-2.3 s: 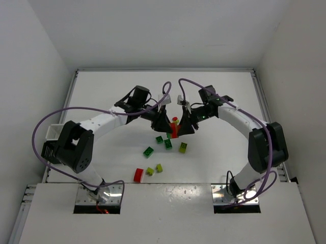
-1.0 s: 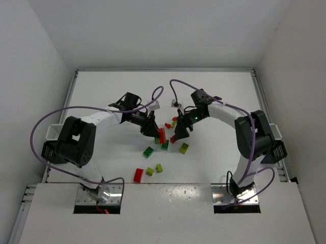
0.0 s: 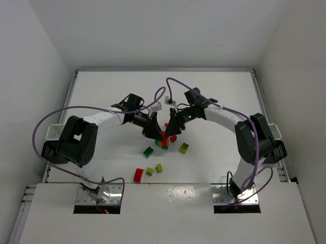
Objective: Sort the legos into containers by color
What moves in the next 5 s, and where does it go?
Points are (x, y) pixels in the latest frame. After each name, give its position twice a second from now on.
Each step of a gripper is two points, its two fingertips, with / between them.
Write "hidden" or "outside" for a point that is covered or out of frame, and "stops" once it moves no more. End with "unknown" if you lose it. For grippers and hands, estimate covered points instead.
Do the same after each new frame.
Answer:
long red brick: (164, 139) (174, 140) (172, 140) (168, 139) (165, 138) (165, 138) (164, 136) (157, 130) (159, 126) (159, 123) (156, 121)
flat brown plate: (168, 139) (177, 140) (175, 140) (171, 139) (168, 138) (167, 138) (166, 138) (160, 132) (162, 128) (162, 126) (165, 129)
long green brick: (158, 140) (157, 138) (157, 137) (148, 145) (144, 148) stops
medium green brick: (148, 152) (148, 152) (148, 152) (145, 158) (143, 160) stops
robot's left gripper: (163, 136)/(163, 139) (160, 133)/(160, 137) (161, 133)/(161, 136) (161, 131)/(163, 138) (165, 135)/(165, 141) (164, 137)/(164, 140) (163, 134)/(163, 137) (156, 131)/(157, 133) (158, 125)/(158, 127) (159, 122)/(159, 123) (159, 122)/(159, 123)
robot's right gripper: (165, 135)/(166, 133) (177, 138)/(177, 135) (172, 136)/(173, 134) (169, 135)/(169, 133) (165, 132)/(166, 131) (167, 135)/(168, 133) (170, 136)/(170, 133) (174, 135)/(176, 130) (166, 123)/(168, 121) (160, 125)/(162, 124) (160, 125)/(161, 125)

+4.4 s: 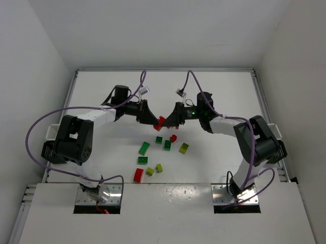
long red brick: (159, 123) (157, 121) (154, 119) (154, 122) (153, 126) (153, 127) (153, 127) (153, 127) (153, 127) hidden hidden
flat brown plate: (162, 125) (164, 129) (166, 132) (175, 135) (185, 130) (184, 133) stops
robot's left gripper: (159, 122)/(159, 124) (159, 122)/(159, 123) (154, 119)/(154, 120) (157, 121)/(159, 122) (151, 124)/(156, 127) (142, 113)/(154, 121) (133, 127)/(145, 135) (142, 134)/(149, 139) (141, 145)/(148, 149) (141, 148)/(147, 151) (142, 148)/(148, 151)
robot's right gripper: (161, 124)/(163, 123) (160, 125)/(161, 125) (165, 133)/(166, 132) (174, 129)/(177, 128) (183, 130)/(190, 127) (184, 127)/(191, 123) (186, 126)/(194, 120) (189, 128)/(197, 122) stops

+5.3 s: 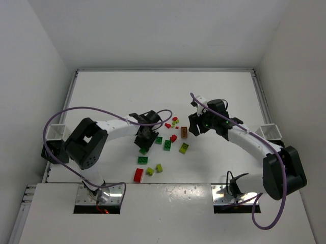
long green brick: (145, 148) (152, 141) (158, 135) (158, 135) (158, 135) (158, 135) (158, 135) (155, 132) (147, 123) (142, 117) (139, 112)
flat brown plate: hidden hidden (160, 137) (160, 137) (160, 137) (160, 137) (160, 137) (161, 139) (168, 136) (186, 120) hidden
robot's left gripper: (143, 148)/(148, 151) (150, 129)/(154, 131) (159, 136)/(159, 137) (159, 136)/(159, 137) (159, 136)/(159, 137) (159, 136)/(159, 137) (160, 136)/(160, 138) (159, 135)/(159, 136) (150, 125)/(151, 126) (141, 116)/(144, 118) (138, 112)/(141, 113)
robot's right gripper: (189, 129)/(197, 124) (179, 138)/(183, 132) (167, 130)/(168, 127) (164, 130)/(165, 128) (162, 134)/(162, 131) (160, 136)/(160, 133) (160, 136)/(159, 134) (160, 136)/(160, 134) (165, 142)/(166, 139) (197, 114)/(201, 112) (250, 110)/(256, 109)

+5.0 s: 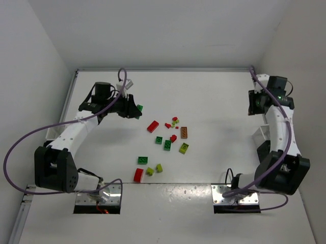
long green brick: (139, 112) (138, 110) (130, 105) (99, 97) (60, 104) (50, 122) hidden hidden hidden hidden hidden
robot's left gripper: (138, 112)/(141, 113) (137, 109)/(141, 111) (133, 106)/(137, 108) (96, 91)/(101, 91) (56, 110)/(62, 109) (52, 127)/(59, 126) (54, 131)/(61, 130) (52, 129)/(64, 127) (113, 124)/(119, 131) (147, 155)/(148, 164) (143, 154)/(144, 163)
robot's right gripper: (250, 110)/(256, 109) (270, 119)/(276, 118) (266, 127)/(276, 126) (250, 123)/(261, 121) (222, 120)/(231, 117) (212, 121)/(220, 117) (210, 122)/(218, 118) (209, 122)/(217, 118) (202, 127)/(209, 123) (203, 131)/(210, 126) (203, 132)/(211, 127)

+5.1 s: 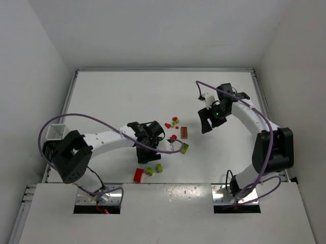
flat brown plate: (184, 133) (184, 133) (184, 133) (184, 133) (185, 133) (197, 130) (220, 125) (243, 121) (264, 126) (271, 132) (268, 136)
medium green brick: (143, 160) hidden hidden (134, 118) (133, 118) (132, 118) (133, 117) (134, 116) (135, 115) (136, 116) (125, 108)
robot's left gripper: (144, 154)/(145, 163) (142, 159)/(142, 165) (141, 153)/(142, 158) (135, 118)/(138, 123) (130, 117)/(133, 121) (128, 117)/(132, 121) (129, 117)/(133, 120) (131, 114)/(135, 118) (132, 114)/(136, 118) (134, 115)/(137, 118) (122, 108)/(126, 110)
robot's right gripper: (203, 132)/(211, 127) (197, 132)/(207, 129) (189, 131)/(200, 128) (182, 134)/(193, 129) (180, 135)/(191, 130) (186, 135)/(190, 133) (210, 117)/(216, 115) (242, 120)/(248, 119) (265, 126)/(271, 126) (267, 130)/(277, 130) (257, 124)/(269, 123)

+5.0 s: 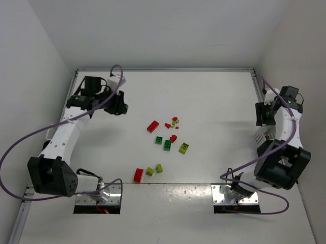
medium green brick: (125, 108) (81, 121) (55, 131) (57, 135) hidden hidden (60, 136) (60, 136) (60, 136) (60, 136) hidden
robot's left gripper: (121, 108)/(126, 110) (65, 114)/(72, 114) (54, 133)/(60, 132) (53, 132)/(59, 132) (50, 124)/(66, 125) (107, 122)/(113, 132) (153, 145)/(152, 157) (164, 140)/(162, 151) (161, 135)/(159, 148) (159, 134)/(159, 144) (155, 131)/(156, 136)
robot's right gripper: (257, 124)/(269, 123) (226, 117)/(235, 113) (207, 116)/(216, 112) (203, 118)/(212, 114) (199, 121)/(207, 116) (183, 138)/(188, 131) (197, 130)/(205, 127) (212, 127)/(222, 125) (212, 127)/(221, 126) (211, 129)/(219, 128) (210, 130)/(219, 129)

